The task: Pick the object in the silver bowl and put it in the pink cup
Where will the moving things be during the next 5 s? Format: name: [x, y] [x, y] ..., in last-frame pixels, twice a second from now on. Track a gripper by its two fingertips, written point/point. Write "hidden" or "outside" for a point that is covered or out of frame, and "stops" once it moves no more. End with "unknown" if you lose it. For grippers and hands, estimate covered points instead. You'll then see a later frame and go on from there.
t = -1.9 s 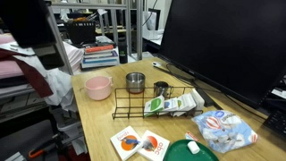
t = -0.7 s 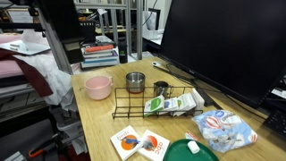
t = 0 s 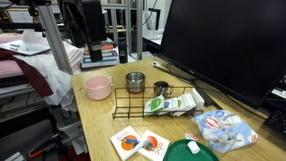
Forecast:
gripper: [98, 60]/[81, 47] [104, 56]/[86, 45] [121, 47]/[104, 42] [128, 52]/[113, 47] [129, 51]/[114, 46] [131, 50]/[117, 46] [136, 60]/[123, 56] [139, 64]/[125, 60] [139, 65]/[127, 61] [140, 74]/[128, 69] [140, 77]/[128, 72]

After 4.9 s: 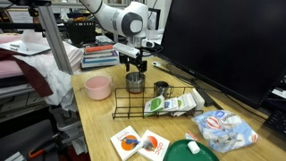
gripper: [140, 77]/[128, 72] [141, 78]/[129, 73] [141, 79]/[130, 74] [141, 81]/[130, 76] [141, 82]/[130, 77] [141, 82]/[129, 77] [139, 82]/[130, 78] [135, 82]/[132, 80] [139, 84]/[130, 80] stops

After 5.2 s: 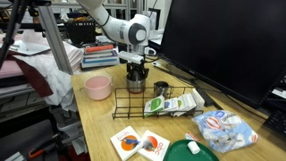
gripper: [141, 83]/[132, 80] [139, 83]/[135, 81] [138, 83]/[136, 82] [141, 83]/[134, 80] [142, 83]/[133, 79] [144, 82]/[134, 78] [145, 81]/[135, 77] [143, 81]/[139, 79] [141, 82]/[141, 82] stops

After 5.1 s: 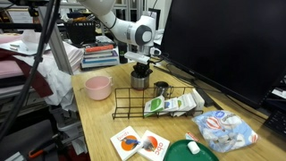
silver bowl: [140, 80] [140, 80] [142, 79] [143, 79] [144, 79] [146, 77] stops
gripper: [141, 82]/[141, 81] [143, 79]/[142, 79] [144, 79]/[144, 79] [144, 80]/[144, 80] [145, 79]/[145, 79] [146, 78]/[146, 78] [148, 76]/[145, 75] [148, 77]/[144, 75] [149, 76]/[142, 73] [153, 75]/[142, 71] [152, 74]/[141, 71]

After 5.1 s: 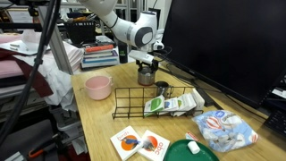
gripper: [152, 74]/[141, 71] [148, 75]/[143, 73] [148, 74]/[146, 74] [148, 74]/[146, 73] [151, 75]/[143, 73] [153, 73]/[142, 70] [152, 73]/[143, 71] stops

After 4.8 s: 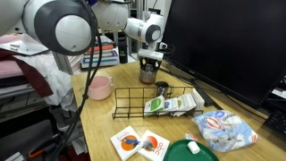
white marshmallow: hidden hidden hidden hidden [148, 70] [148, 65] [141, 64] [135, 72] [131, 83] stops
gripper: [153, 74]/[144, 72] [150, 74]/[146, 73] [150, 74]/[146, 73] [150, 74]/[146, 73] [150, 70]/[147, 69] [150, 64]/[147, 63] [145, 61]/[142, 61] [136, 71]/[133, 70] [132, 83]/[129, 82] stops

